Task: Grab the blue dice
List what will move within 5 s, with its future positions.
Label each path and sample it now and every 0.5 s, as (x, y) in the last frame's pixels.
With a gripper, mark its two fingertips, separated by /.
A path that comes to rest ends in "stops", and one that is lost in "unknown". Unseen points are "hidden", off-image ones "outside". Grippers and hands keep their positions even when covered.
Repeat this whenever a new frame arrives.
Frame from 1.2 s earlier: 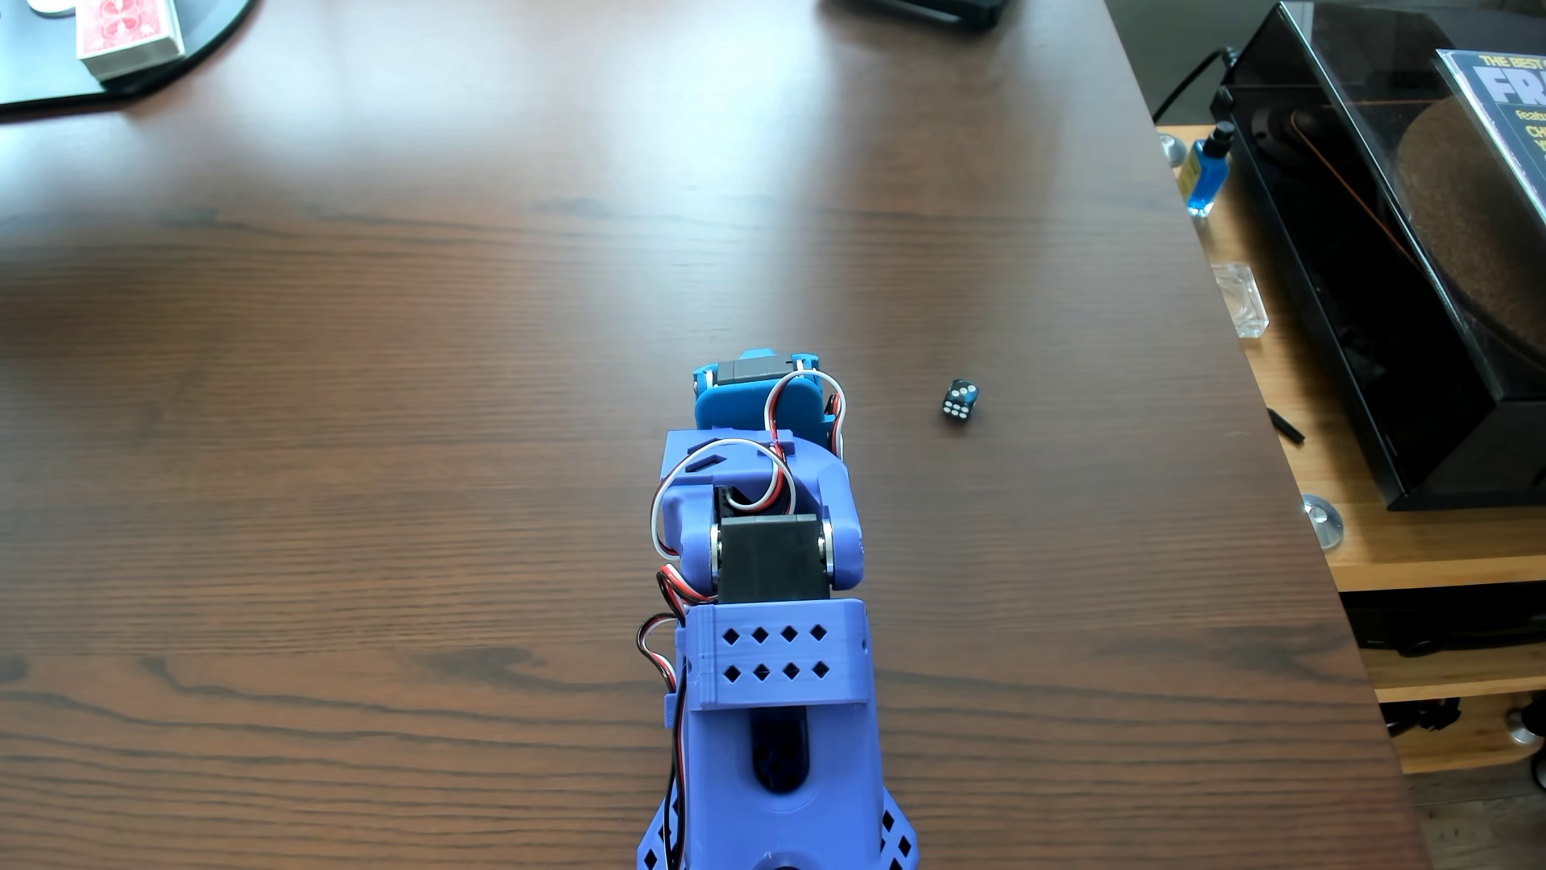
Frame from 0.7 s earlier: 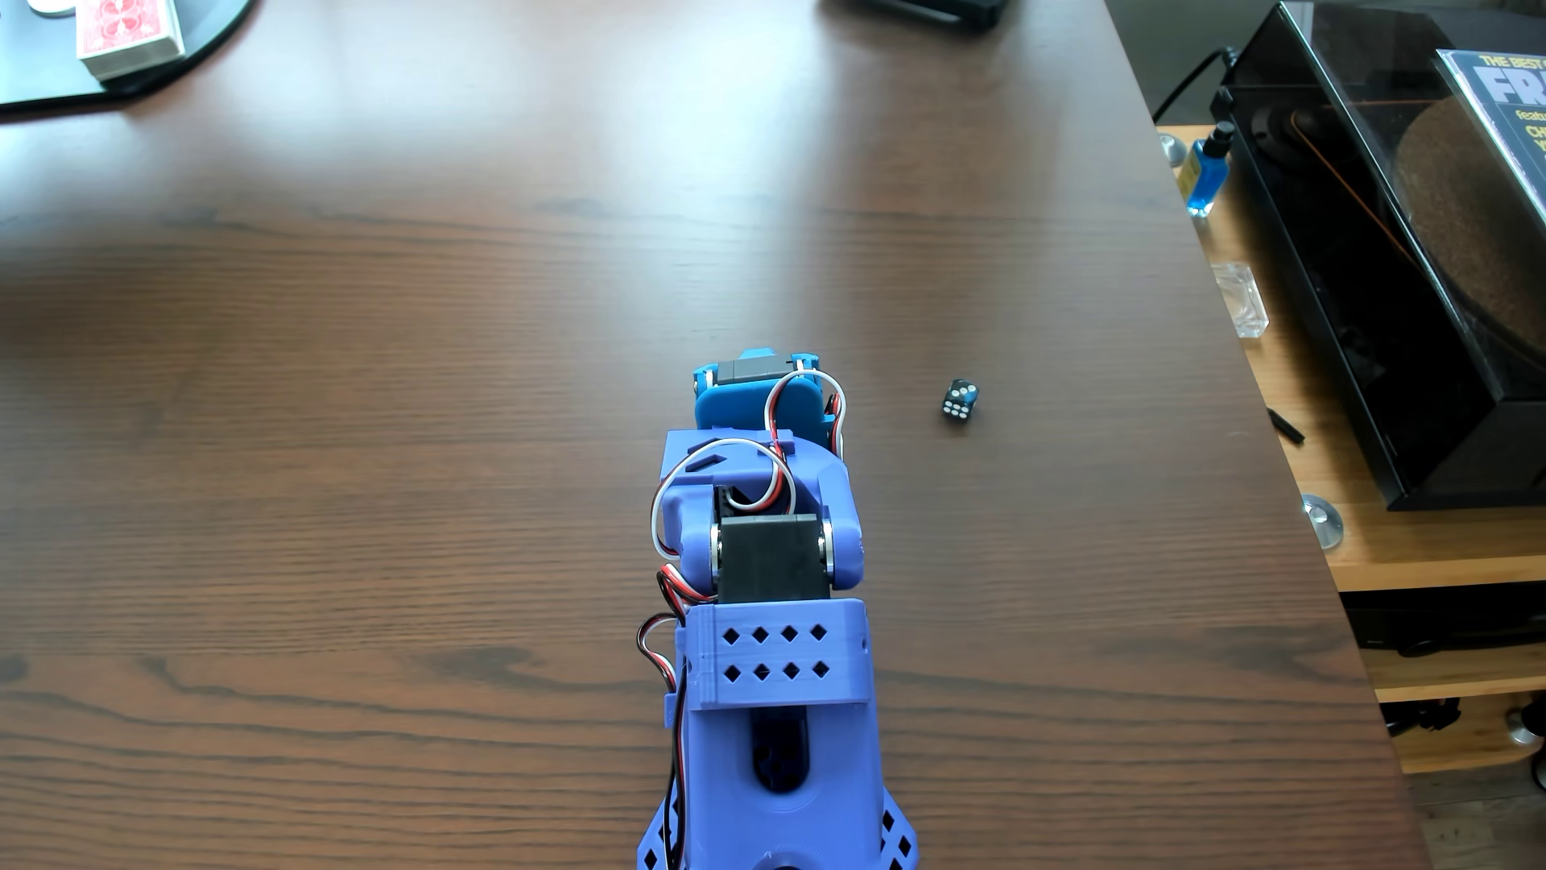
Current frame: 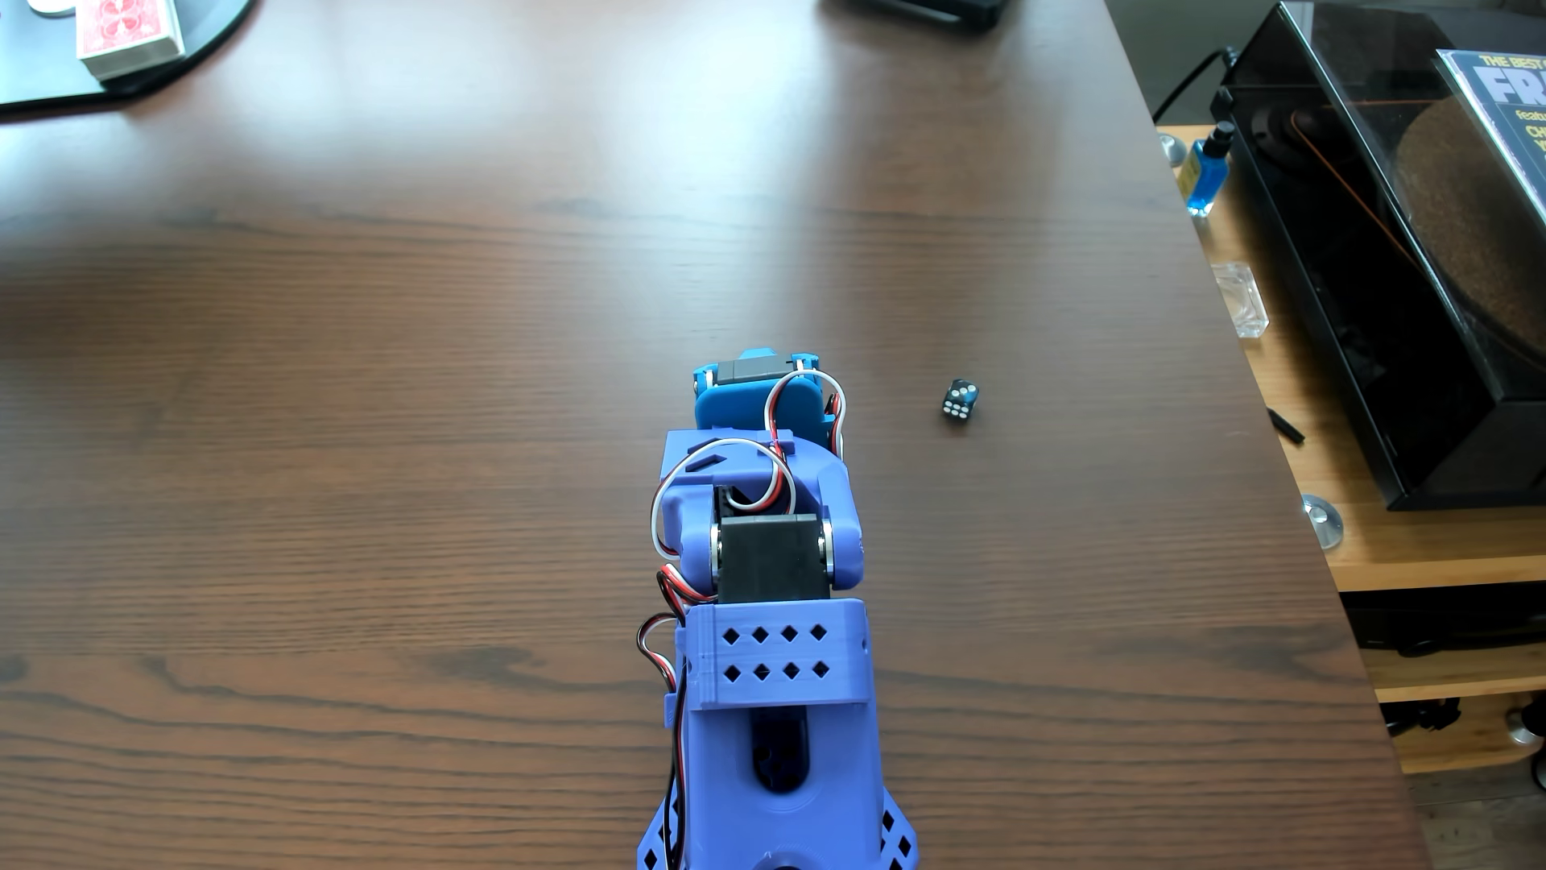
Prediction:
blue robot gripper: (756, 353)/(758, 367) (751, 333)/(756, 350) (870, 92)/(870, 140) (993, 295)/(969, 353) (978, 315)/(954, 374) (962, 335)/(940, 395) (947, 355)/(925, 416) (967, 371)/(944, 420) (969, 385)/(952, 418) (949, 285)/(936, 317) (887, 94)/(881, 128)

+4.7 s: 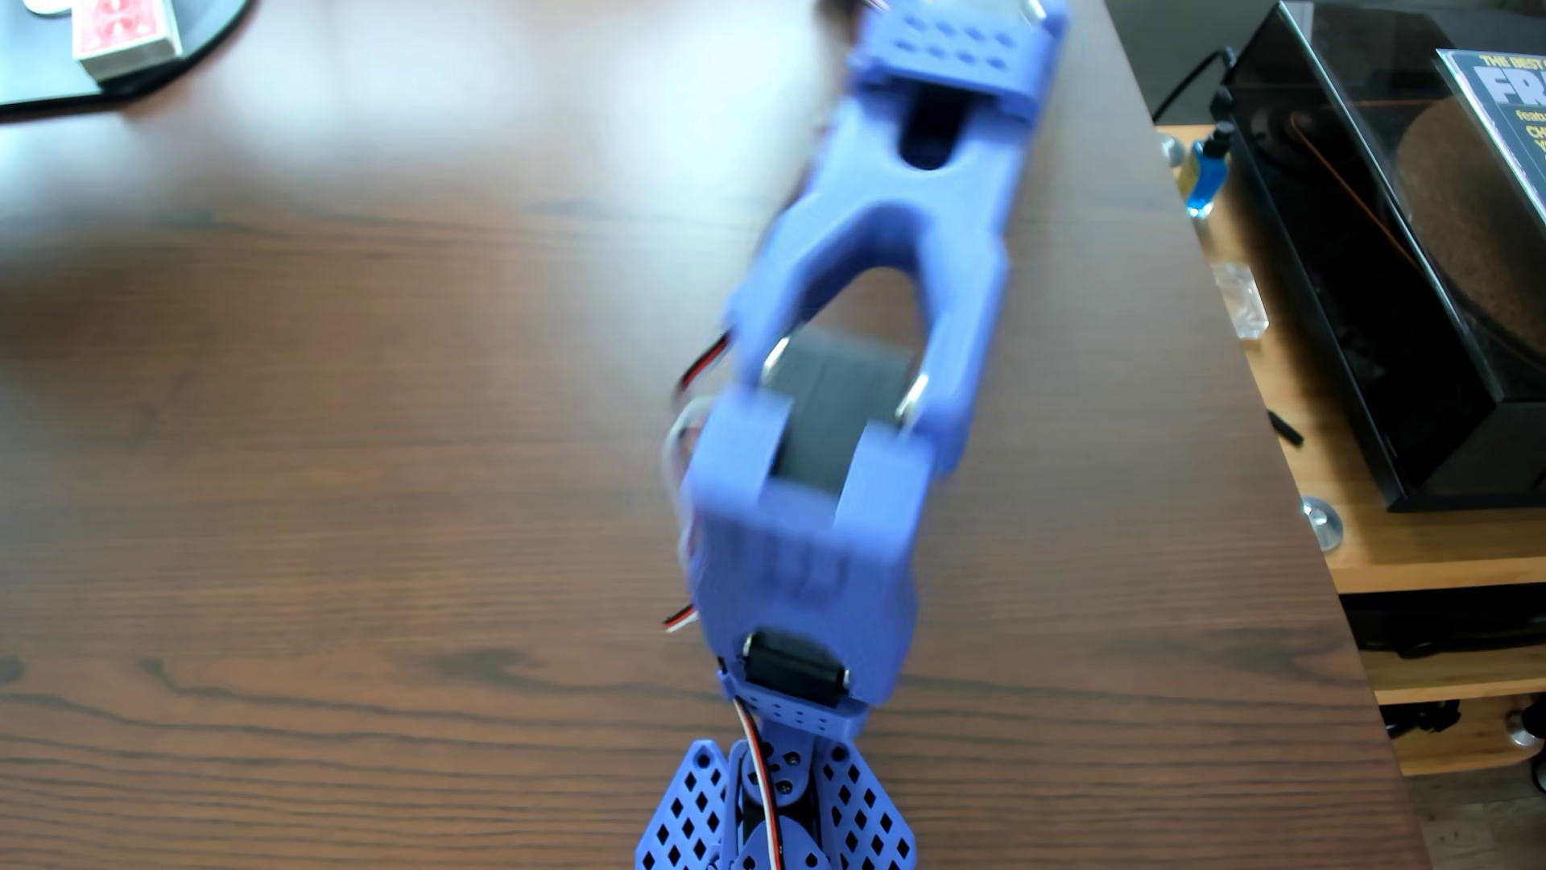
blue robot gripper: (930, 184)/(920, 215) (858, 34)/(855, 70) (761, 85)/(763, 118) (744, 72)/(749, 109) (742, 85)/(746, 118) (744, 95)/(748, 128) (744, 244)/(749, 277) (754, 383)/(757, 415) (763, 445)/(766, 474) stops

